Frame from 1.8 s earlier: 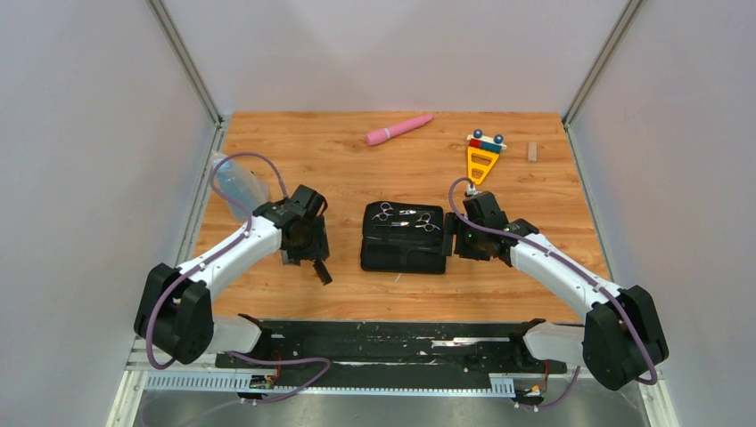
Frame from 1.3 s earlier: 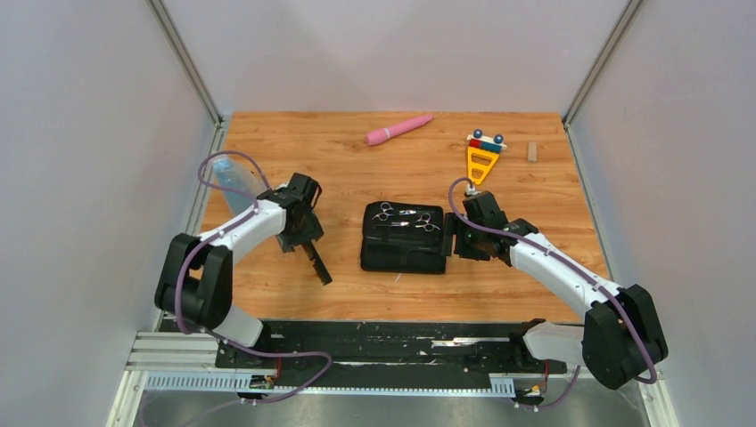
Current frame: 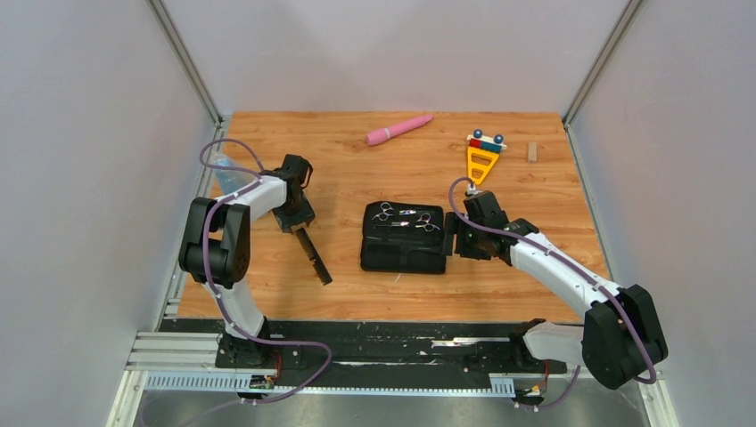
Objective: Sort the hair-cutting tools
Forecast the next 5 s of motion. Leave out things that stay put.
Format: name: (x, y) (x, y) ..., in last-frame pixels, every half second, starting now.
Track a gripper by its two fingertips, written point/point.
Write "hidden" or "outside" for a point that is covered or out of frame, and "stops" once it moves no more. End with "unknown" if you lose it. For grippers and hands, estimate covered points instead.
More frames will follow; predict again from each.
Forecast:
robot's left gripper: (291, 232)/(306, 224) (293, 233)/(306, 226) (300, 231)/(307, 228) (299, 229)/(317, 221) (298, 281)/(325, 272) (307, 289)/(324, 282) (309, 293)/(324, 287) (310, 291)/(325, 285) (315, 288)/(322, 286) (319, 282)/(319, 282) (321, 274)/(321, 274)

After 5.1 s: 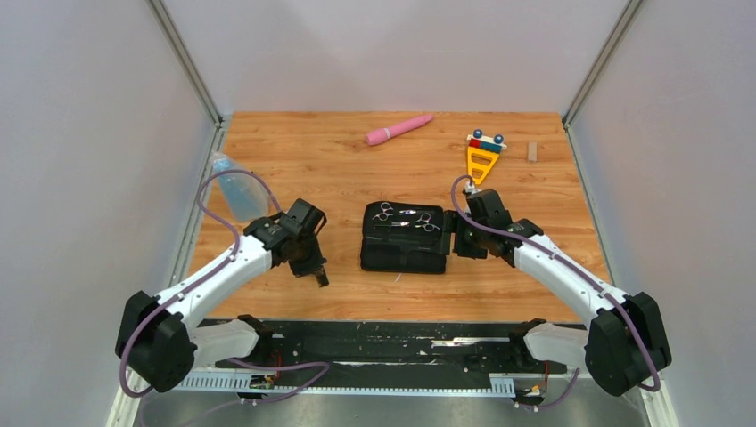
black comb: (313, 256) (313, 256) (313, 256) (313, 256) (313, 256) (315, 261) (316, 261) (333, 267) (339, 268) stops
robot's left gripper: (321, 271)/(321, 271) (303, 279)/(329, 269) (310, 280)/(332, 273) (320, 279)/(329, 276) (321, 279)/(329, 276) (330, 273)/(330, 273) (313, 276)/(329, 270) (348, 278)/(354, 275) (351, 251)/(363, 244) (310, 252)/(318, 249) (309, 251)/(315, 249)
robot's right gripper: (435, 249)/(458, 252) (419, 240)/(439, 241) (418, 241)/(438, 243) (417, 241)/(439, 242) (397, 248)/(419, 248) (380, 246)/(401, 245) (378, 249)/(400, 248) (382, 250)/(404, 248) (389, 249)/(412, 243) (366, 264)/(387, 249) (354, 281)/(371, 264)

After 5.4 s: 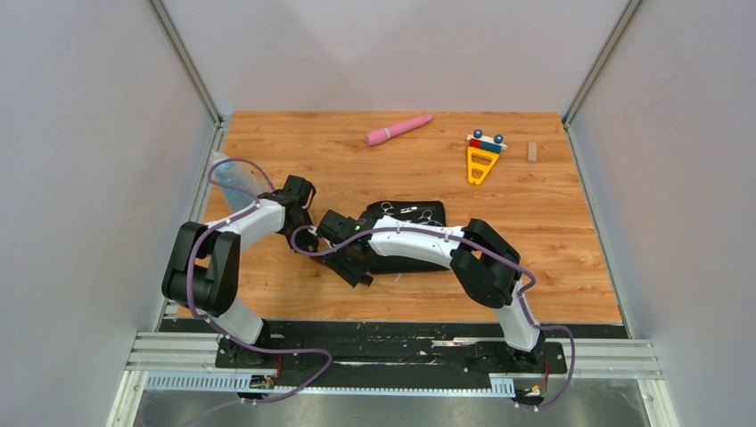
black comb: (343, 265) (343, 265) (343, 265) (343, 265) (343, 265) (343, 265) (343, 265) (341, 255) (344, 251) (348, 249) (349, 246)
robot's left gripper: (310, 251)/(315, 249) (310, 251)/(315, 249) (310, 251)/(315, 249) (310, 251)/(315, 249) (310, 251)/(315, 249) (310, 251)/(315, 249) (306, 253)/(318, 248) (277, 239)/(304, 222) (303, 240)/(325, 225) (315, 240)/(329, 231) (325, 234)/(327, 233)
robot's right gripper: (356, 281)/(370, 263) (356, 276)/(371, 257) (347, 272)/(361, 254) (357, 289)/(368, 271) (360, 291)/(370, 274) (365, 289)/(372, 279) (368, 288)/(373, 280) (371, 280)/(376, 272) (377, 280)/(382, 272) (378, 278)/(383, 269) (379, 274)/(384, 266)

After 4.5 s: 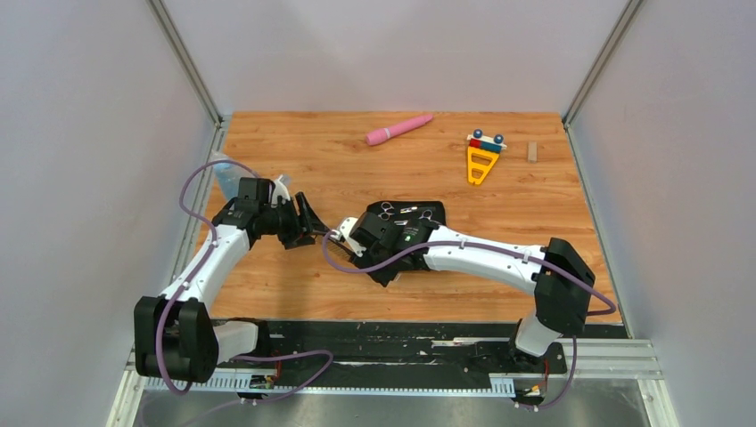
black comb: (348, 249) (349, 246) (348, 238) (347, 231) (356, 242) (358, 249) (361, 252) (364, 254) (360, 252) (360, 250) (371, 250)
robot's left gripper: (315, 240)/(329, 231) (325, 234)/(327, 233) (328, 228)/(328, 228) (335, 219)/(335, 219) (342, 234)/(342, 234) (340, 242)/(340, 242) (335, 239)/(335, 239) (345, 249)/(345, 249) (340, 245)/(340, 245) (341, 245)/(341, 245) (350, 244)/(350, 244)
robot's right gripper: (378, 278)/(383, 269) (379, 274)/(384, 266) (379, 270)/(395, 251) (428, 245)/(452, 243) (441, 262)/(451, 263) (445, 266)/(447, 266) (442, 267)/(444, 267) stops

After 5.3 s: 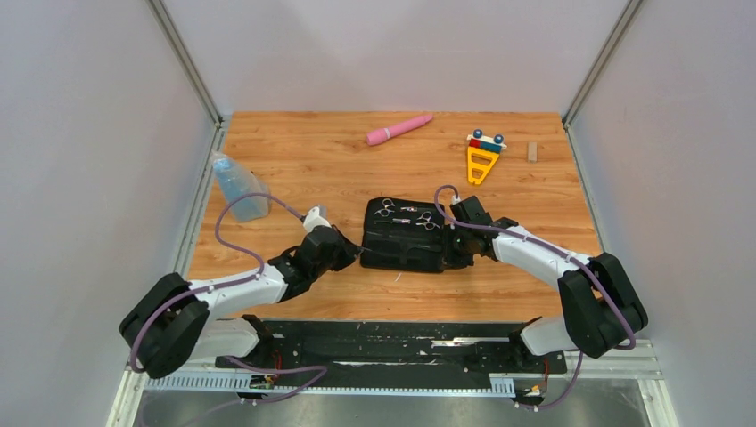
black zip case with scissors: (404, 236) (403, 235) (401, 234) (401, 233) (401, 233) (399, 236) (400, 236) (400, 238) (393, 246) (387, 251) (387, 251)
robot's left gripper: (360, 249)/(360, 249) (359, 254)/(382, 245) (346, 247)/(373, 240) (356, 254)/(380, 250) (359, 248)/(388, 250) (321, 249)/(352, 239) (344, 260)/(369, 246) (357, 263)/(381, 248) (351, 266)/(375, 252) (337, 259)/(362, 245) (362, 234)/(385, 223)
robot's right gripper: (437, 266)/(439, 267) (433, 265)/(435, 266) (433, 264)/(434, 264) (433, 264)/(434, 264) (433, 266)/(434, 266) (414, 256)/(434, 257) (418, 197)/(441, 197) (415, 208)/(432, 210) (413, 244)/(430, 246) (413, 234)/(427, 236) (408, 237)/(420, 239)

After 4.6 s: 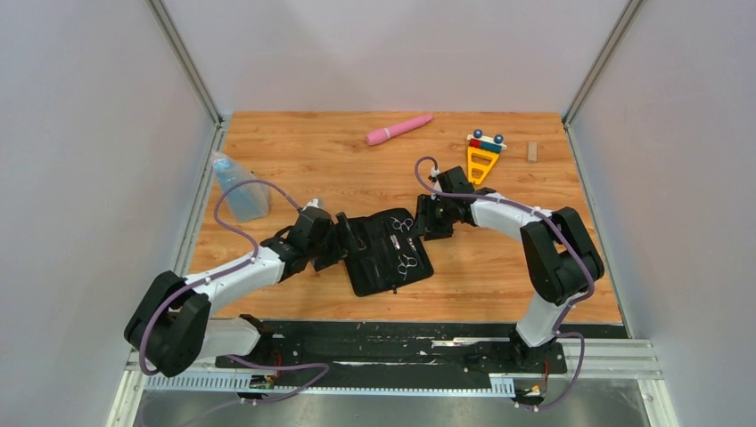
black zip case with scissors: (387, 251) (387, 251) (387, 251) (395, 248) (400, 247) (404, 245) (404, 245) (404, 245) (402, 246) (398, 245) (397, 242)
robot's left gripper: (338, 258)/(364, 245) (363, 230)/(386, 219) (332, 257)/(358, 243) (359, 250)/(382, 235) (396, 238)/(417, 226) (395, 241)/(417, 228) (394, 242)/(416, 228) (376, 242)/(400, 228) (371, 248)/(391, 238) (379, 249)/(393, 243) (379, 250)/(390, 245)

